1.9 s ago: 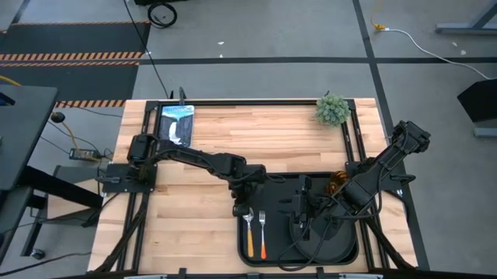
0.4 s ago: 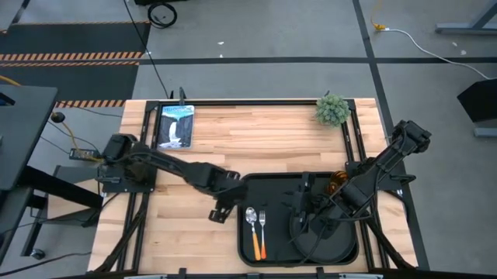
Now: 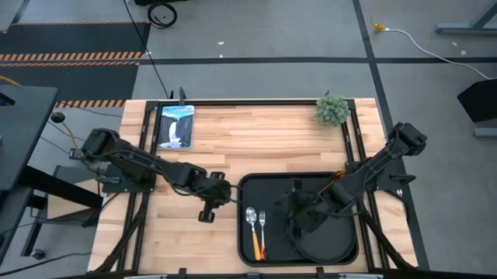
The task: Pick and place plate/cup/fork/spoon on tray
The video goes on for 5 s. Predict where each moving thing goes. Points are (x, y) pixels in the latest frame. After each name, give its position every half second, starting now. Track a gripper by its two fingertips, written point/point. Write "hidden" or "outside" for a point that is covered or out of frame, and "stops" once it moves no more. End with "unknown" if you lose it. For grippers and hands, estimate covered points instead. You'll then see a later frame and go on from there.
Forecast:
left gripper: (229, 201)/(231, 199) (213, 188)/(214, 186) (200, 169)/(200, 167) (196, 168)/(196, 167) (194, 171)/(194, 170) (193, 175)/(193, 173) (193, 177)/(193, 175) (193, 179)/(193, 177) (191, 179)/(191, 177) (189, 180)/(189, 179) (189, 183)/(189, 181)
right gripper: (274, 204)/(280, 194) (268, 226)/(271, 217) (259, 235)/(262, 226) (257, 235)/(259, 227) (259, 233)/(261, 227) (261, 230)/(262, 226) (256, 223)/(257, 218) (253, 219)/(253, 214) (250, 218)/(251, 213) stops

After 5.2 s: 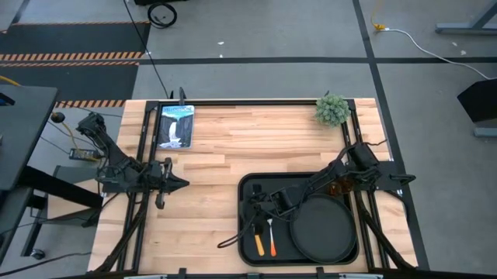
right gripper: (247, 217)/(248, 212) (248, 217)/(249, 212) (249, 218)/(250, 212) (250, 220)/(251, 214) (250, 229)/(251, 223) (251, 238)/(252, 232) (252, 240)/(253, 234) (255, 238)/(256, 232) (260, 231)/(261, 224) (266, 224)/(266, 216) (272, 213)/(273, 203)

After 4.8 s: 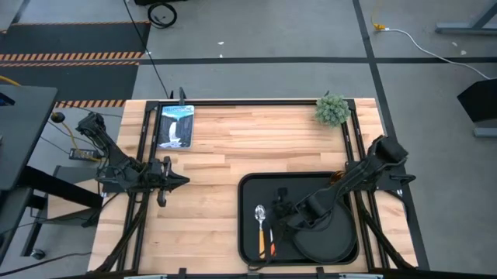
left gripper: (190, 181)/(190, 179) (190, 180)/(190, 178) (190, 178)/(190, 177) (191, 176)/(191, 175) (191, 174)/(191, 172) (195, 164)/(195, 163) (196, 159)/(196, 157) stops
right gripper: (269, 220)/(269, 211) (276, 203)/(277, 192) (285, 188)/(285, 179) (293, 175)/(294, 167) (301, 161)/(302, 155) (303, 149)/(303, 147) (304, 142)/(304, 141) (306, 137)/(307, 136) stops

